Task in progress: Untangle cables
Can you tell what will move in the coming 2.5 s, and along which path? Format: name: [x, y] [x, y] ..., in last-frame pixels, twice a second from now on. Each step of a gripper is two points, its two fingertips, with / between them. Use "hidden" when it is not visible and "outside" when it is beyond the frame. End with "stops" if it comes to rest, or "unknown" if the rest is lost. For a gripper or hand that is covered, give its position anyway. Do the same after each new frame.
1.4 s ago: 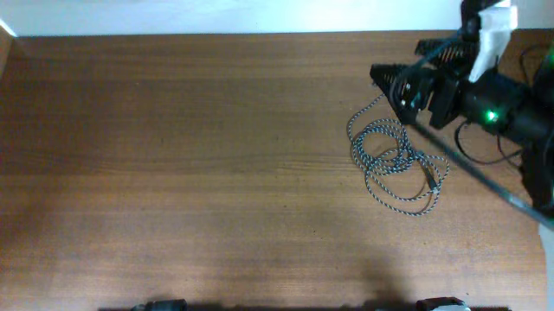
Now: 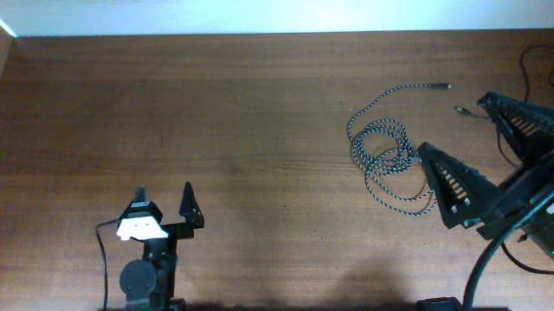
robot's right gripper: [423, 144]/[481, 97] [451, 217]/[528, 190] outside [423, 194]/[484, 175] [412, 185]/[457, 189] [413, 184]/[458, 189]

